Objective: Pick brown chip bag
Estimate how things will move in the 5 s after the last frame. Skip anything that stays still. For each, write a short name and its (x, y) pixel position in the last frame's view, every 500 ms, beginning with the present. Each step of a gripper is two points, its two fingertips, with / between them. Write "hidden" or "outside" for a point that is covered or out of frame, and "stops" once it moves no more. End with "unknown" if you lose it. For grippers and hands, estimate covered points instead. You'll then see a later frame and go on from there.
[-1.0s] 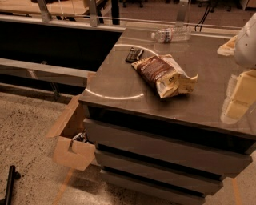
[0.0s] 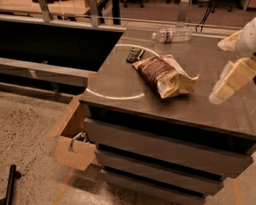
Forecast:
robot gripper: (214, 100)/(219, 45) (199, 85)/(210, 40) (190, 80)/(203, 42) (187, 83)/(200, 49) (190, 91)/(200, 60) (194, 90)/(197, 74) (200, 85)/(201, 81) (203, 77)/(204, 73) (200, 72)/(201, 68) (194, 76)/(197, 66) (190, 85)/(197, 59)

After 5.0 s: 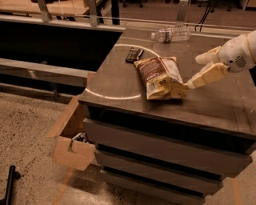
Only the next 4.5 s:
brown chip bag: (161, 78) (161, 78) (161, 78) (161, 78) (161, 78) (161, 77) (162, 72) (166, 66) (173, 60) (174, 54)
robot gripper: (190, 85)/(197, 59) (191, 89)/(202, 52) (184, 89)/(201, 51) (177, 95)/(194, 59) (171, 95)/(183, 67) (168, 91)/(173, 73) (172, 82)/(175, 72) (180, 72)/(181, 66) (190, 60)/(191, 54) (195, 52)/(196, 47)

